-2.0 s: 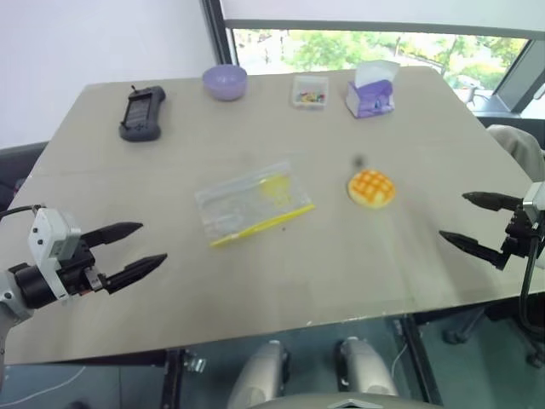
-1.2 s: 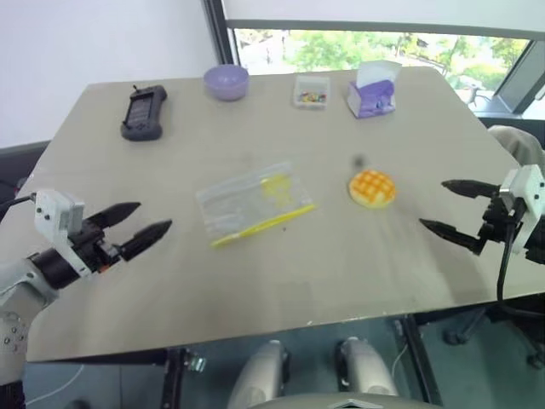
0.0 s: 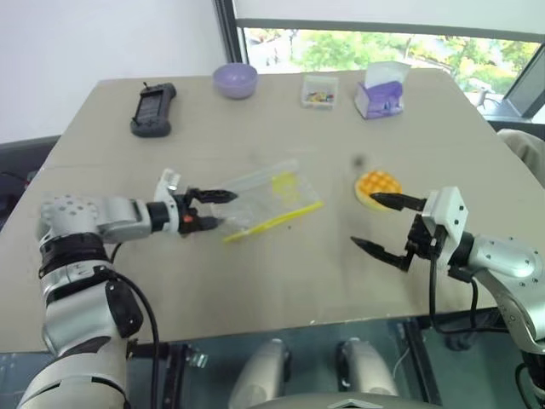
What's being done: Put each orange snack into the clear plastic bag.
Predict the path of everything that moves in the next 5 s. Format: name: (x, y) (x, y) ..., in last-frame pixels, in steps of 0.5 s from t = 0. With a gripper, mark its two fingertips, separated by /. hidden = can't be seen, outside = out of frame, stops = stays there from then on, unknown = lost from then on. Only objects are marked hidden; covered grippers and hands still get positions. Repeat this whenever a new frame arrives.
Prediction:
clear plastic bag with yellow zipper: (265, 200) (282, 190) (289, 188) (287, 171) (275, 163) (274, 162) (274, 170) (271, 181) (267, 182) (263, 180) (261, 179)
round orange waffle-patterned snack: (378, 190) (371, 188) (371, 188) (371, 188) (370, 187) (370, 187) (364, 185) (360, 184) stops
left gripper: (238, 196)/(224, 221) (256, 182)/(251, 211) (275, 183)/(267, 209) (270, 166)/(267, 170) (258, 152)/(256, 154) (259, 149)/(257, 153) (240, 165)/(243, 171) (235, 187)/(244, 198) (251, 196)/(262, 211) (252, 190)/(267, 211) (252, 187)/(265, 205)
right gripper: (369, 195)/(350, 237) (376, 199)/(353, 238) (382, 194)/(359, 233) (352, 171)/(333, 209) (322, 159)/(311, 193) (303, 173)/(303, 177) (308, 159)/(307, 164) (306, 160)/(306, 164) (300, 159)/(299, 163) (294, 155)/(294, 160) (291, 153)/(291, 157)

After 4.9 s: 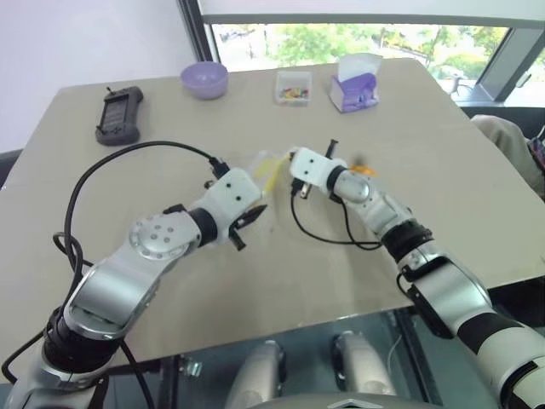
clear plastic bag with yellow zipper: (261, 179) (262, 178) (264, 179) (267, 180) (267, 181) (277, 165) (278, 168) (278, 171) stops
left gripper: (255, 187)/(267, 204) (244, 185)/(256, 205) (244, 183)/(260, 208) (244, 186)/(262, 216) (252, 199)/(257, 206) (242, 169)/(244, 172) (243, 174)/(245, 177) (249, 179)/(250, 182) (249, 182)/(250, 184) (249, 184)/(251, 186) (250, 186)/(252, 189)
right gripper: (290, 153)/(290, 158) (296, 152)/(295, 156) (298, 151)/(298, 156) (300, 153)/(300, 157) (300, 153)/(300, 157) (311, 145)/(311, 150) (322, 166)/(315, 178) (303, 161)/(300, 170) (293, 151)/(287, 173) (288, 160)/(284, 182) (287, 162)/(284, 184)

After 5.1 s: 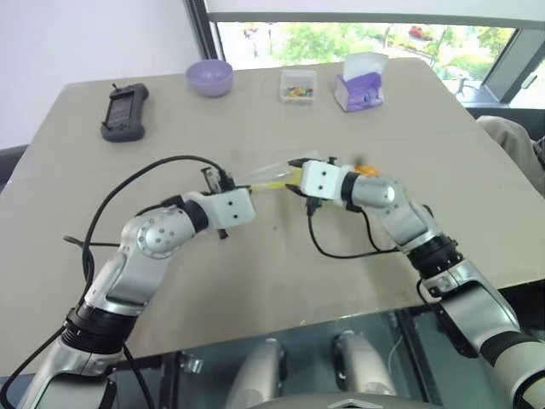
clear plastic bag with yellow zipper: (278, 175) (277, 179) (275, 180) (272, 170) (272, 170) (275, 172) (276, 173) (275, 174) (273, 170) (266, 161) (264, 160)
left gripper: (250, 187)/(252, 190) (255, 190)/(255, 194) (244, 186)/(246, 190) (239, 184)/(241, 187) (241, 181)/(243, 184) (249, 186)/(251, 190) (252, 188)/(254, 192) (252, 189)/(254, 193) (248, 184)/(250, 187) (232, 173)/(233, 176) (230, 172)/(232, 176)
right gripper: (287, 162)/(284, 185) (293, 164)/(292, 189) (309, 159)/(304, 187) (306, 156)/(295, 192) (294, 174)/(292, 178) (290, 177)/(288, 181) (294, 173)/(289, 182) (300, 166)/(290, 184) (302, 157)/(290, 183) (335, 143)/(313, 176) (362, 176)/(345, 193)

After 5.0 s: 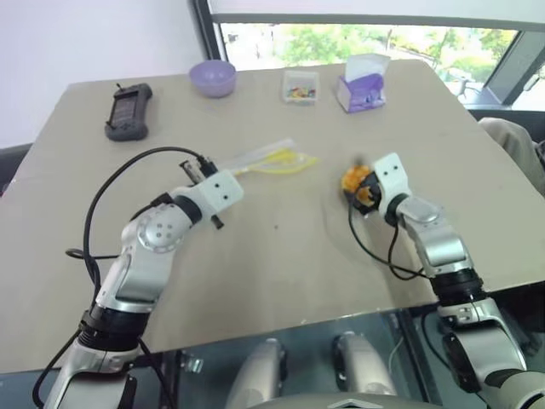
clear plastic bag with yellow zipper: (264, 160) (267, 160) (272, 161) (263, 172) (257, 164) (267, 156) (279, 156) (284, 174) (284, 179) (282, 175) (283, 170)
round orange waffle-patterned snack: (363, 183) (342, 171) (300, 170) (293, 177) (295, 170) (301, 154) (305, 155) (319, 177) (311, 179) (303, 172) (305, 172)
left gripper: (230, 172)/(232, 176) (233, 170)/(235, 174) (238, 172)/(239, 176) (255, 189)/(256, 193) (255, 199)/(257, 203) (251, 193)/(254, 197) (263, 194)/(265, 198) (284, 178)/(284, 181) (276, 196)/(277, 200) (275, 190)/(277, 194) (254, 174)/(256, 177)
right gripper: (362, 176)/(345, 193) (348, 170)/(334, 179) (307, 168)/(295, 180) (298, 174)/(288, 186) (301, 164)/(289, 174) (307, 153)/(296, 164) (305, 153)/(297, 165) (318, 173)/(312, 187) (315, 177)/(306, 186) (312, 171)/(301, 183) (319, 158)/(304, 179)

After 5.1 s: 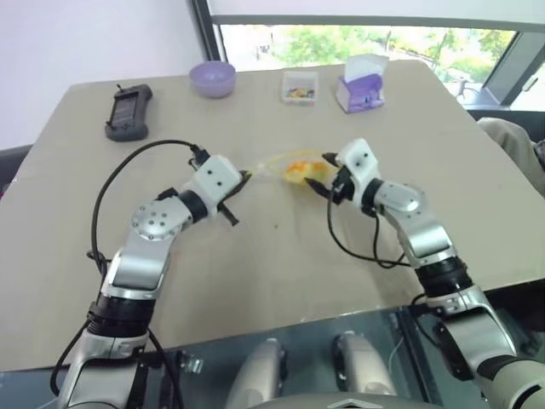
clear plastic bag with yellow zipper: (284, 170) (277, 168) (277, 164) (298, 144) (312, 103) (307, 173) (303, 176) (303, 177) (302, 177) (302, 174) (298, 170)
round orange waffle-patterned snack: (305, 172) (300, 179) (299, 179) (327, 143) (337, 101) (329, 178) (325, 186) (325, 187) (324, 187) (324, 186) (319, 181)
left gripper: (250, 171)/(252, 174) (252, 165)/(255, 167) (254, 161)/(256, 164) (261, 130)/(263, 132) (266, 100)/(268, 103) (274, 189)/(276, 192) (275, 184)/(277, 187) (275, 184)/(277, 187) (273, 185)/(275, 187) (273, 179)/(275, 182) (268, 174)/(270, 177)
right gripper: (321, 155)/(304, 178) (330, 163)/(318, 187) (322, 187)/(317, 198) (361, 124)/(360, 129) (370, 94)/(370, 99) (345, 177)/(341, 192) (309, 165)/(301, 192) (289, 172)/(286, 189) (284, 179)/(284, 183) (292, 178)/(292, 182) (313, 177)/(313, 181)

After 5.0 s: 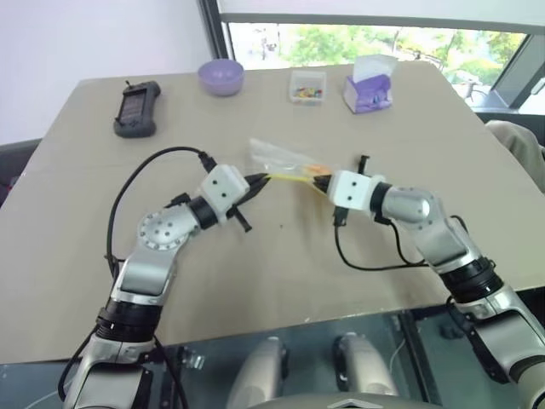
clear plastic bag with yellow zipper: (298, 170) (288, 166) (275, 164) (275, 165) (273, 164) (274, 163) (274, 162) (274, 162) (288, 147) (300, 131) (307, 112)
round orange waffle-patterned snack: (319, 181) (311, 172) (299, 173) (299, 175) (296, 174) (296, 173) (296, 173) (296, 172) (312, 153) (327, 133) (333, 113)
left gripper: (268, 174)/(270, 177) (255, 163)/(259, 167) (242, 159)/(247, 162) (245, 161)/(249, 164) (246, 158)/(251, 161) (246, 157)/(251, 161) (246, 157)/(251, 160) (246, 157)/(251, 160) (259, 142)/(264, 146) (271, 125)/(275, 129) (278, 106)/(283, 109)
right gripper: (313, 177)/(313, 181) (343, 173)/(343, 177) (345, 172)/(342, 181) (308, 172)/(302, 190) (297, 174)/(293, 190) (296, 178)/(294, 184) (295, 176)/(291, 186) (295, 175)/(290, 187) (314, 139)/(312, 148) (331, 106)/(331, 113) (338, 86)/(337, 93)

